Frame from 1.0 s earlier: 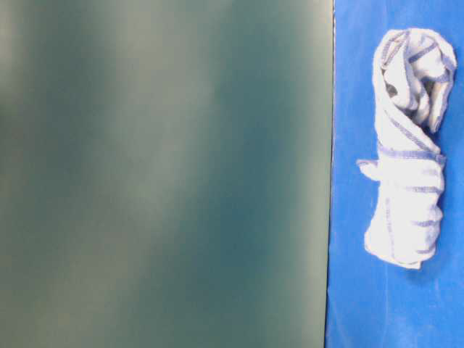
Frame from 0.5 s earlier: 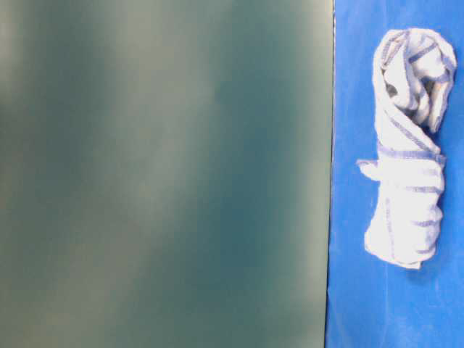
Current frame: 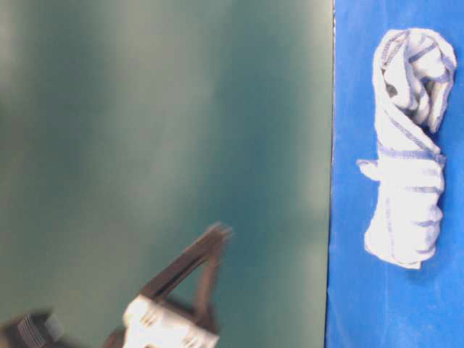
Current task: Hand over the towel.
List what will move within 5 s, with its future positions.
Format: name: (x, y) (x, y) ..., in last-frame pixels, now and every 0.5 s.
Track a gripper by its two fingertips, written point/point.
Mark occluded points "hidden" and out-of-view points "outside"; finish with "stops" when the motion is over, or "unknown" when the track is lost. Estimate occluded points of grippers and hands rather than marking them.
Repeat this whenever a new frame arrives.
white towel with blue stripes: (408, 149) (408, 149) (408, 147) (352, 152) (257, 192) (248, 201) (250, 200) (260, 222) (245, 250) (245, 217) (213, 141)
left gripper: (229, 230)/(220, 225) (442, 189)/(400, 203) (435, 188)/(413, 193) (288, 181)/(276, 183) (118, 220)/(113, 227) (111, 227)/(108, 235) (111, 227)/(108, 235) (111, 227)/(108, 235) (111, 228)/(107, 236) (110, 238)/(100, 249) (103, 290)/(82, 303)
right gripper: outside outside outside outside outside outside (178, 116)/(166, 119) (183, 224)/(174, 217) (198, 270)/(188, 256) (204, 243)/(197, 235) (164, 160)/(159, 153)

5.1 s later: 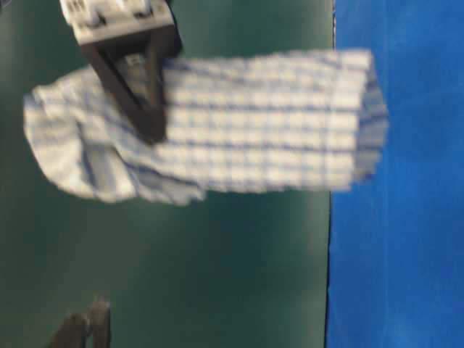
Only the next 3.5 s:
white towel with blue stripes: (207, 125) (205, 94) (333, 130) (404, 143) (415, 153) (424, 168) stops
left gripper: (102, 300)/(78, 314) (99, 312)/(73, 329) (106, 310)/(82, 326) (112, 306)/(89, 321) (114, 305)/(91, 320) (114, 305)/(91, 320) (115, 308)/(94, 321) (117, 330)/(108, 332)
right gripper: (155, 143)/(151, 136) (160, 114)/(155, 107) (321, 153)/(312, 146) (416, 161)/(402, 155) (375, 157)/(362, 151) (282, 152)/(275, 147) (132, 103)/(119, 101) (118, 70)/(104, 60)

